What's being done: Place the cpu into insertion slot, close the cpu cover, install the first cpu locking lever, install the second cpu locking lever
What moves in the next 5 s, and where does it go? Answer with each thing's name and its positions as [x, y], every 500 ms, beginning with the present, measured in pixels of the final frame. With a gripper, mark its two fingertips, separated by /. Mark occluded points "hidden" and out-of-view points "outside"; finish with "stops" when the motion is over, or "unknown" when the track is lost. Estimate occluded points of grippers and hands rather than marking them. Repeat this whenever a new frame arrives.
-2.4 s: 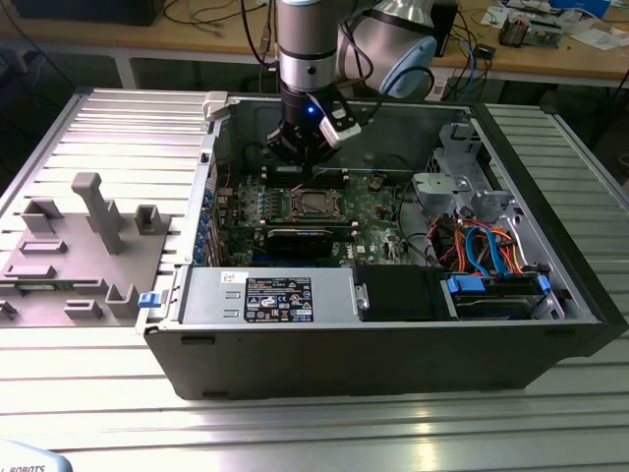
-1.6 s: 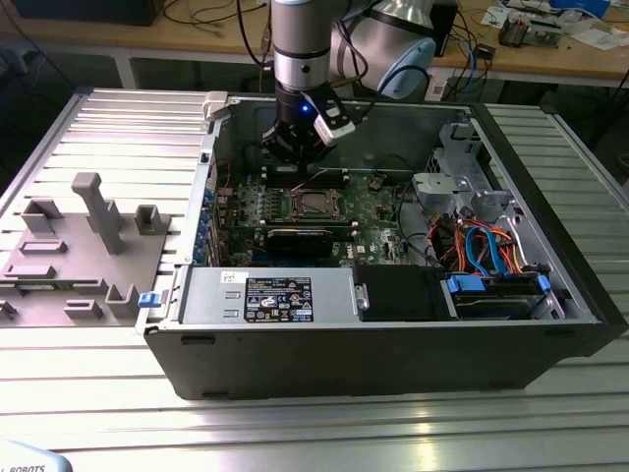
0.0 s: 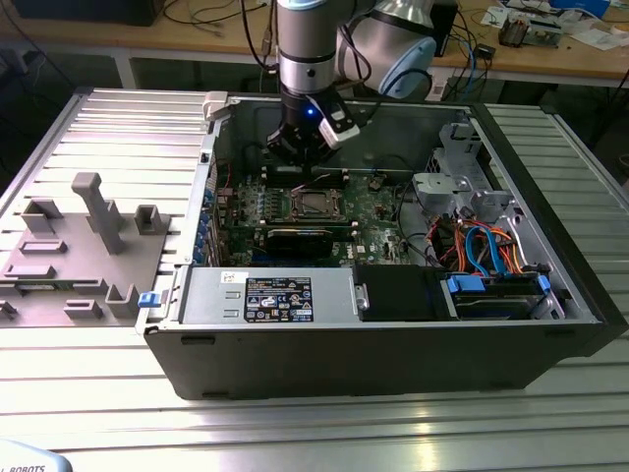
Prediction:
gripper: [306, 180]/[306, 180] [310, 181]/[309, 181] [314, 182]/[313, 182] [317, 185]/[316, 185] [318, 187]/[318, 187] [321, 188]/[321, 188] [322, 186]/[321, 186] [322, 185]/[322, 185] [323, 190]/[322, 190] [323, 197]/[323, 197] [324, 198]/[323, 198]

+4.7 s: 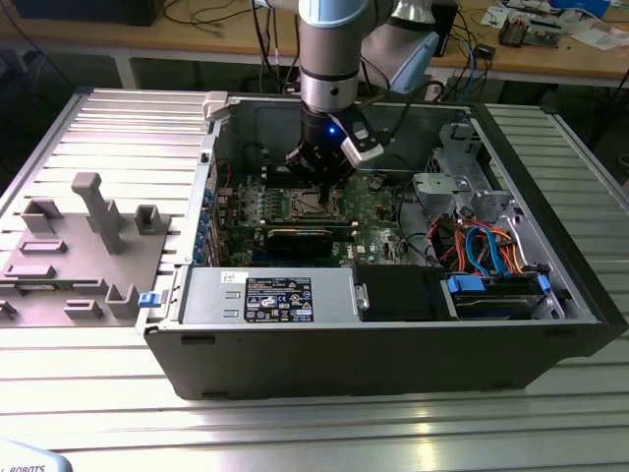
gripper: [324, 199]/[323, 199] [324, 196]/[324, 196] [325, 189]/[325, 189] [326, 185]/[325, 185] [326, 185]/[325, 185] [326, 185]/[325, 185] [326, 188]/[325, 188] [327, 195]/[326, 195] [327, 202]/[327, 202] [323, 203]/[323, 203] [314, 204]/[313, 204]

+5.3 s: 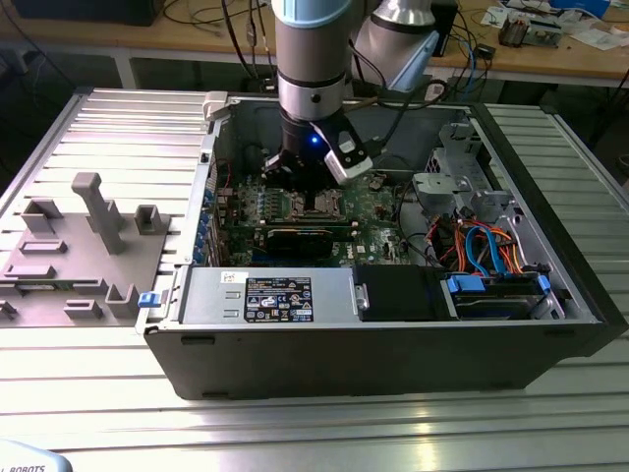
gripper: [311, 204]/[310, 204] [308, 206]/[307, 206] [306, 208]/[306, 208] [304, 210]/[304, 210] [301, 211]/[300, 212] [297, 213]/[296, 213] [291, 215]/[291, 215] stops

